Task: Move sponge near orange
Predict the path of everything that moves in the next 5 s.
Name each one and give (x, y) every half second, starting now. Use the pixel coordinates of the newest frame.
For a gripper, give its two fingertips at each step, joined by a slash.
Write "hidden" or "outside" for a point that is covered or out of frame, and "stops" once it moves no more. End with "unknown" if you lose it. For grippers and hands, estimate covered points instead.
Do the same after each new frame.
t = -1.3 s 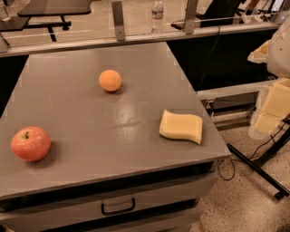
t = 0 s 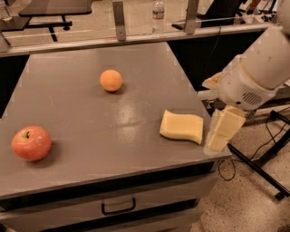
yellow sponge: (181, 127) (181, 127) (181, 127) (181, 127) (180, 125) (177, 118) (171, 103) (158, 92) (149, 87) (142, 84) (140, 84)
robot gripper: (210, 152)/(203, 84) (201, 152)/(196, 94) (192, 151)/(189, 105) (187, 148)/(185, 113) (186, 141)/(184, 113) (184, 132)/(182, 107) (178, 116)/(176, 93) (165, 103)/(163, 83) (155, 97)/(154, 78) (148, 94)/(147, 76) (148, 97)/(148, 70)

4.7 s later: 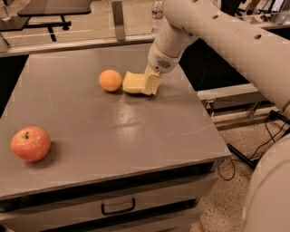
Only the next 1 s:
robot gripper: (146, 93)/(145, 75) (150, 98)/(150, 68) (153, 103)/(154, 61)

